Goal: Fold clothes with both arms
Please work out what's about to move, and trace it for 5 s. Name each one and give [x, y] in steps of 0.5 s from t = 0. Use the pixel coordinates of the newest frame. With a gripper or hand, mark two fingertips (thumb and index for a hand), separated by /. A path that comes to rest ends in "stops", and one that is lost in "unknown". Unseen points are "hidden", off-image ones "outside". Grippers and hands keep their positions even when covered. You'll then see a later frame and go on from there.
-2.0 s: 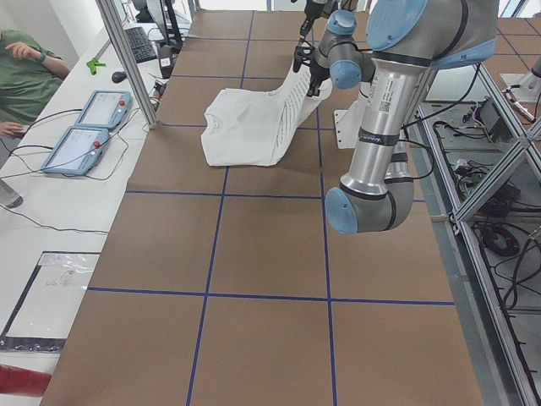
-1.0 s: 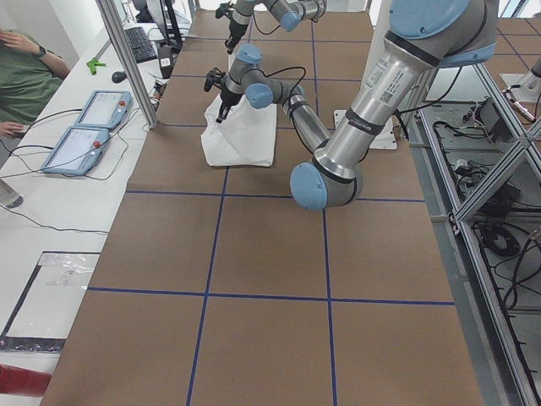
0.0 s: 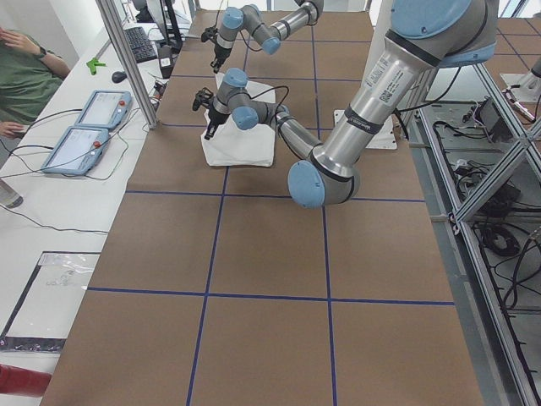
white T-shirt: [238, 124] [237, 126] [236, 127] [236, 127] [236, 128] [236, 128] [235, 129] [230, 134] [226, 138] [215, 140] [206, 143]
hand on the right: [5, 32]/[0, 35] [7, 32]/[0, 35] [9, 32]/[1, 35] [9, 35]/[1, 38] [10, 37]/[1, 40] [9, 38]/[0, 40] [9, 39]/[0, 41] [9, 40]/[0, 43] [10, 42]/[0, 45] stops
robot's left gripper: [205, 139]/[205, 139] [202, 143]/[202, 142] [201, 147]/[206, 138] [225, 161]/[233, 145] [255, 164]/[261, 148] [261, 165]/[265, 154] [264, 163]/[265, 158] [264, 166]/[264, 166] [221, 175]/[221, 175] [174, 166]/[174, 165] [161, 162]/[165, 159]
robot's right gripper: [215, 73]/[215, 73] [216, 74]/[216, 74] [214, 78]/[219, 72] [215, 77]/[223, 67] [215, 76]/[223, 67] [216, 76]/[223, 67] [216, 77]/[224, 67] [216, 77]/[224, 68] [217, 78]/[225, 69] [219, 80]/[227, 71] [223, 86]/[231, 78]

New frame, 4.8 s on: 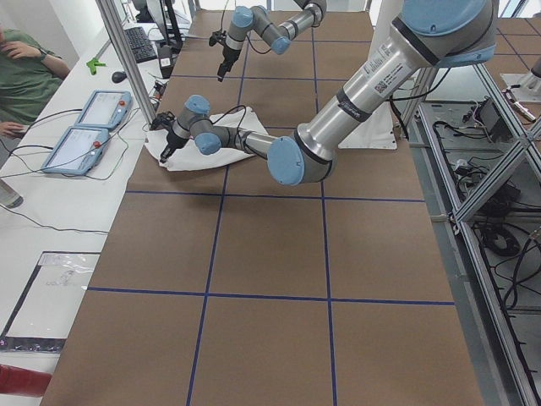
white T-shirt: [208, 141] [204, 144] [203, 145] [203, 145] [203, 145] [203, 145] [214, 140] [227, 134] [240, 127] stops
robot's left gripper: [163, 162]/[163, 162] [165, 166]/[174, 157] [169, 174]/[180, 160] [170, 177]/[181, 162] [170, 177]/[182, 162] [171, 177]/[182, 163] [171, 179]/[182, 164] [171, 179]/[182, 164] [171, 177]/[183, 163] stops
robot's right gripper: [221, 82]/[228, 73] [220, 93]/[229, 85] [211, 111]/[220, 104] [215, 118]/[222, 111] [218, 120]/[224, 113] [219, 120]/[223, 115] [220, 118]/[220, 118] [230, 116]/[230, 116] [258, 104]/[259, 104] [265, 98]/[266, 96] [252, 105]/[257, 95]

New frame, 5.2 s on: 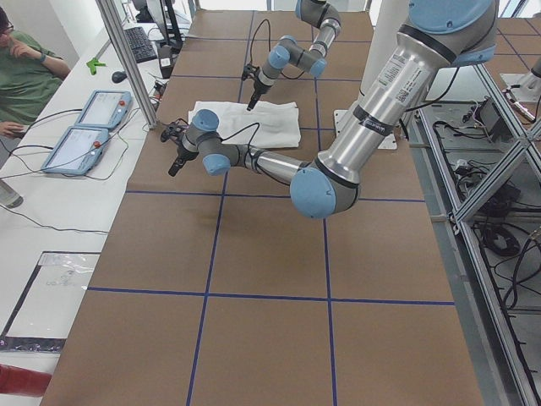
hand on the right: [13, 38]/[9, 47] [13, 38]/[9, 47] [13, 38]/[9, 47] [13, 38]/[10, 48] [13, 39]/[11, 48] [13, 38]/[11, 48] [14, 39]/[11, 47] [16, 41]/[10, 46] [11, 37]/[5, 40] [6, 33]/[0, 32] [8, 31]/[0, 29]
robot's left gripper: [172, 174]/[184, 160] [172, 175]/[184, 160] [173, 176]/[185, 161] [173, 176]/[185, 161] [174, 176]/[186, 161] [176, 174]/[187, 160] [202, 164]/[211, 147] [256, 153]/[260, 134] [284, 151]/[285, 132] [289, 148]/[290, 130] [292, 150]/[292, 133]
robot's right gripper: [249, 110]/[254, 99] [253, 116]/[258, 104] [258, 115]/[260, 108] [257, 108]/[257, 108] [257, 98]/[258, 97] [257, 100]/[259, 91] [266, 92]/[267, 82] [278, 80]/[280, 74] [285, 78]/[288, 74] stops

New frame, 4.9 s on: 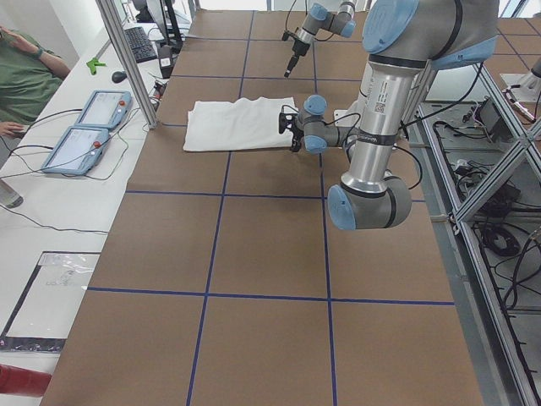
hand on the left: [20, 125]/[25, 130] [20, 125]/[25, 130] [20, 125]/[25, 130] [20, 125]/[25, 130] [20, 125]/[25, 130] [20, 125]/[25, 130] [20, 125]/[25, 130] [20, 125]/[25, 130] [20, 121]/[24, 127] [19, 115]/[23, 121] [36, 103]/[41, 108]
hand on the right: [8, 31]/[0, 29] [9, 32]/[1, 29] [10, 32]/[3, 29] [11, 33]/[6, 30] [13, 34]/[8, 30] [14, 35]/[9, 30] [15, 36]/[10, 30] [15, 36]/[10, 30] [19, 39]/[13, 37] [24, 45]/[18, 47] [31, 56]/[25, 61]
robot's left gripper: [291, 149]/[291, 132] [294, 149]/[295, 133] [294, 141]/[295, 140] [294, 140]/[294, 139] [294, 138]/[294, 137] [294, 137]/[294, 136] [294, 137]/[294, 136] [294, 137]/[294, 136] [294, 137]/[294, 135] [294, 136]/[294, 135] [296, 128]/[296, 127]
robot's right gripper: [285, 79]/[288, 75] [286, 79]/[288, 75] [286, 79]/[289, 75] [286, 85]/[292, 81] [288, 103]/[299, 98] [288, 108]/[300, 104] [287, 111]/[299, 107] [286, 112]/[298, 108] [285, 114]/[296, 110] [288, 114]/[290, 113] [289, 104]/[290, 104]

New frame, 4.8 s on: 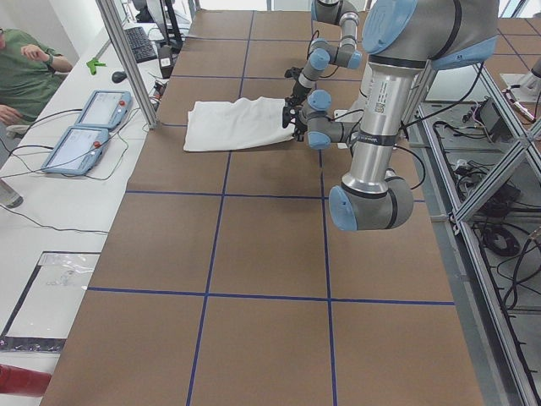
white T-shirt: [240, 124] [251, 123] [261, 122] [258, 123] [253, 124] [248, 125] stops
hand on the left: [19, 113]/[23, 118] [54, 94]/[61, 98] [89, 75]/[98, 77] [74, 65]/[81, 64] [47, 56]/[53, 52] [21, 48]/[25, 40] [13, 49]/[15, 40] [9, 52]/[9, 43] [5, 55]/[4, 46] stops
hand on the right: [26, 47]/[20, 52] [35, 66]/[29, 71] [44, 84]/[38, 91] [46, 90]/[42, 98] [47, 94]/[45, 103] [48, 98]/[49, 108] [48, 99]/[49, 110] stops
robot's left gripper: [294, 135]/[294, 134] [302, 115]/[302, 114] [309, 106]/[309, 104] [281, 108]/[281, 107] [248, 119]/[248, 118] [231, 136]/[231, 135] [228, 141]/[230, 132] [215, 145]/[224, 131] [213, 149]/[223, 135] stops
robot's right gripper: [287, 112]/[288, 112] [299, 92]/[300, 92] [304, 82]/[305, 82] [282, 77]/[283, 77] [253, 89]/[254, 88] [234, 103]/[235, 103] [227, 107]/[234, 104] [229, 112]/[240, 105] [223, 114]/[233, 106] [220, 113]/[228, 106] [223, 111]/[225, 109]

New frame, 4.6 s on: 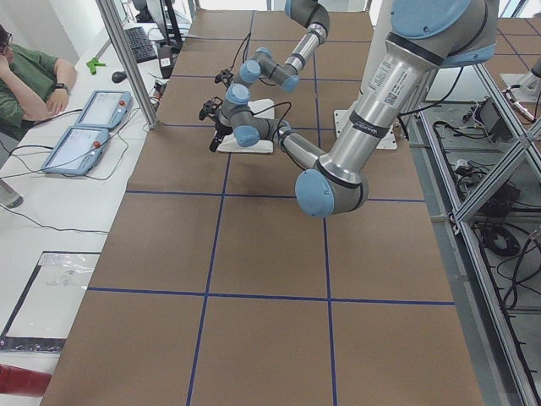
hand on the right: [48, 101]/[50, 113] [48, 101]/[50, 113] [48, 101]/[50, 113] [48, 101]/[50, 113] [48, 101]/[50, 113] [48, 101]/[50, 113] [48, 101]/[50, 113] [41, 91]/[42, 99] [12, 49]/[8, 43] [12, 47]/[8, 42] [12, 44]/[7, 38]
robot's left gripper: [213, 151]/[223, 137] [213, 151]/[222, 137] [213, 152]/[223, 137] [214, 151]/[223, 137] [219, 152]/[227, 137] [224, 150]/[231, 136] [215, 152]/[221, 139] [194, 157]/[199, 144] [189, 148]/[195, 135] [203, 138]/[213, 125] [195, 164]/[212, 151]
robot's right gripper: [220, 112]/[227, 107] [224, 111]/[224, 110] [220, 105]/[221, 105] [218, 105]/[221, 103] [213, 102]/[221, 91] [216, 94]/[222, 83] [217, 93]/[223, 82] [218, 94]/[224, 82] [220, 92]/[226, 81] [229, 72]/[231, 60] [247, 35]/[244, 24]

